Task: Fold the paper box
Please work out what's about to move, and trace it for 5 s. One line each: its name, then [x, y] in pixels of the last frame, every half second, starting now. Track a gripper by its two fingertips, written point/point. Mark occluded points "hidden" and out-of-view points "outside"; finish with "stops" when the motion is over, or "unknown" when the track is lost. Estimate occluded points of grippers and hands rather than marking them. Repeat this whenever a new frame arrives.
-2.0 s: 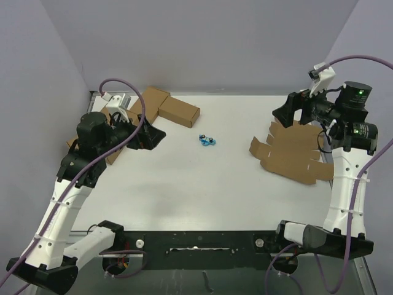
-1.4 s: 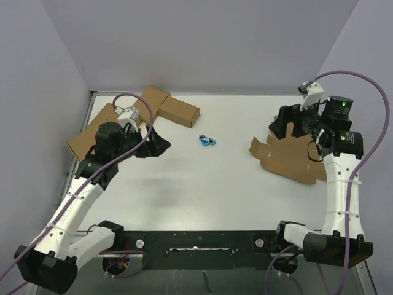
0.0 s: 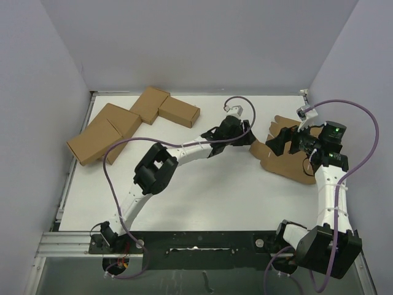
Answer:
flat brown cardboard box blank: [291, 151] [291, 151] [275, 155] [233, 163] [211, 168] [209, 172] [210, 173] [210, 173] [210, 173] [211, 175] [212, 181]
robot's left gripper: [244, 139]/[254, 138] [248, 144]/[253, 144] [235, 152]/[236, 152] [190, 170]/[191, 169] [177, 184]/[178, 183] [185, 189]/[199, 187] [170, 160]/[189, 163] [166, 142]/[176, 138] [174, 142]/[184, 139] [180, 146]/[184, 145] [179, 154]/[179, 154]
robot's right gripper: [267, 142]/[284, 135] [267, 142]/[284, 135] [266, 142]/[284, 135] [264, 143]/[280, 136] [260, 146]/[276, 139] [258, 147]/[273, 140] [258, 147]/[273, 140] [252, 150]/[266, 141] stops

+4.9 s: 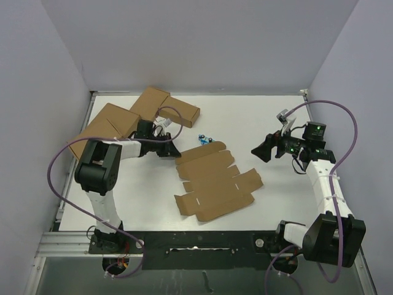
flat brown cardboard box blank: [213, 182] [210, 175] [210, 173] [213, 174] [215, 174] [218, 176] [223, 178] stops
robot's left gripper: [180, 155]/[181, 155] [171, 153]/[171, 153] [170, 157]/[171, 158] [172, 156]/[178, 157] [174, 157]/[179, 157] [177, 159]/[178, 159] [182, 162]/[182, 162] [186, 163]/[187, 163] [186, 162]/[187, 163] [184, 162]/[188, 164] [179, 162]/[190, 167]
robot's right gripper: [251, 151]/[265, 141] [247, 153]/[259, 143] [247, 156]/[258, 146] [247, 156]/[259, 147] [247, 156]/[259, 147] [241, 160]/[250, 150] [230, 155]/[236, 148] [228, 152]/[234, 147] [225, 152]/[226, 150] stops

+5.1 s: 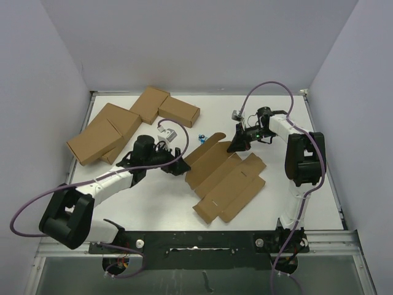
flat brown cardboard box blank: [223, 178] [222, 178] [219, 172] [215, 152] [214, 160] [215, 163] stops
robot's left gripper: [180, 162]/[190, 167] [191, 166]/[192, 166] [188, 162]/[189, 163] [187, 147]/[187, 148] [181, 156]/[182, 157] [181, 156]/[182, 158] [181, 156]/[181, 157] [181, 154]/[181, 156] [182, 159]/[182, 160] [182, 158]/[182, 160] [180, 156]/[180, 157]
robot's right gripper: [227, 151]/[227, 150] [227, 151]/[227, 151] [231, 148]/[231, 138] [258, 131]/[263, 122] [250, 137]/[251, 133] [243, 147]/[243, 142] [239, 154]/[238, 146] [236, 157]/[236, 147] [234, 157]/[234, 145] [230, 155]/[230, 153] [232, 162]/[230, 148]

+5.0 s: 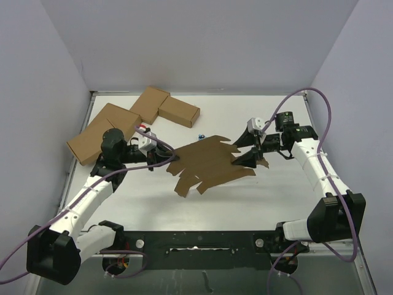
flat brown cardboard box blank: [212, 163] [206, 159] [201, 157] [200, 157] [200, 157] [199, 158] [197, 158] [196, 155] [194, 154] stops
robot's left gripper: [180, 156]/[180, 157] [176, 149]/[176, 150] [172, 147]/[173, 148] [171, 146]/[172, 147] [172, 146]/[172, 147] [172, 146]/[172, 147] [172, 146]/[173, 147] [170, 142]/[170, 143] stops
robot's right gripper: [232, 162]/[231, 147] [263, 137]/[267, 130] [260, 152]/[262, 152] [243, 160]/[244, 160] [235, 162]/[236, 163] [229, 164]/[231, 166] [226, 168]/[228, 170] [224, 166]/[226, 169] [222, 167]/[224, 170] [221, 169]/[222, 170] [224, 165]/[224, 166]

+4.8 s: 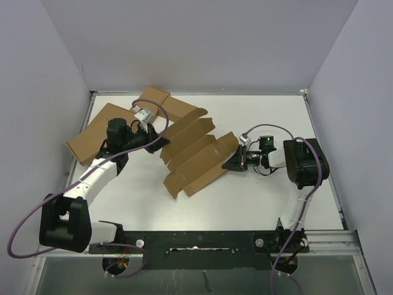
flat brown cardboard box blank: [193, 152] [197, 149] [202, 152] [204, 153] [200, 143] [214, 143] [218, 141] [220, 139] [220, 138] [220, 137] [222, 141]
robot's left gripper: [169, 140]/[169, 140] [171, 140]/[172, 140] [174, 141]/[175, 142] [177, 144]/[178, 145] [174, 138]/[175, 139] [193, 146]/[194, 146] [202, 146]/[203, 146] [208, 145]/[208, 145] [209, 146]/[210, 146] [206, 149]/[207, 149] [210, 152]/[210, 152]
robot's right gripper: [222, 167]/[223, 167] [226, 158]/[229, 158] [245, 151]/[251, 143] [244, 153]/[249, 139] [231, 155]/[234, 147] [223, 147]/[227, 148] [221, 146]/[224, 148] [220, 145]/[224, 146] [224, 144]/[226, 144] [225, 146]/[225, 146] [233, 142]/[234, 143]

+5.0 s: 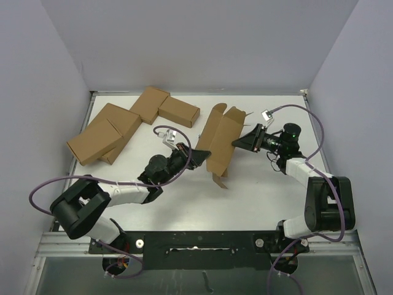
flat brown cardboard box blank: [222, 141] [225, 143] [224, 144] [208, 136] [193, 152] [192, 161] [195, 168] [202, 170] [205, 169] [206, 166] [204, 161]
small blue toy car: [207, 141] [207, 141] [207, 141] hidden [209, 142] [216, 145] [224, 148] [224, 148] [224, 148] [224, 148] hidden
robot's left gripper: [209, 151]/[210, 151] [214, 155]/[214, 155] [212, 154]/[213, 154] [188, 141]/[189, 141] [170, 154]/[171, 154] [162, 160]/[163, 160] [167, 162]/[168, 162] [175, 163]/[176, 163] [180, 166]/[181, 167] [181, 164]/[182, 165] [184, 147]/[185, 148]
robot's right gripper: [232, 143]/[234, 143] [238, 140]/[238, 140] [237, 140]/[239, 140] [246, 142]/[248, 129] [247, 146]/[253, 134] [244, 154]/[251, 139] [239, 157]/[244, 148] [235, 161]/[242, 152] [240, 159]/[248, 152] [241, 153]/[241, 153] [241, 149]/[242, 148]

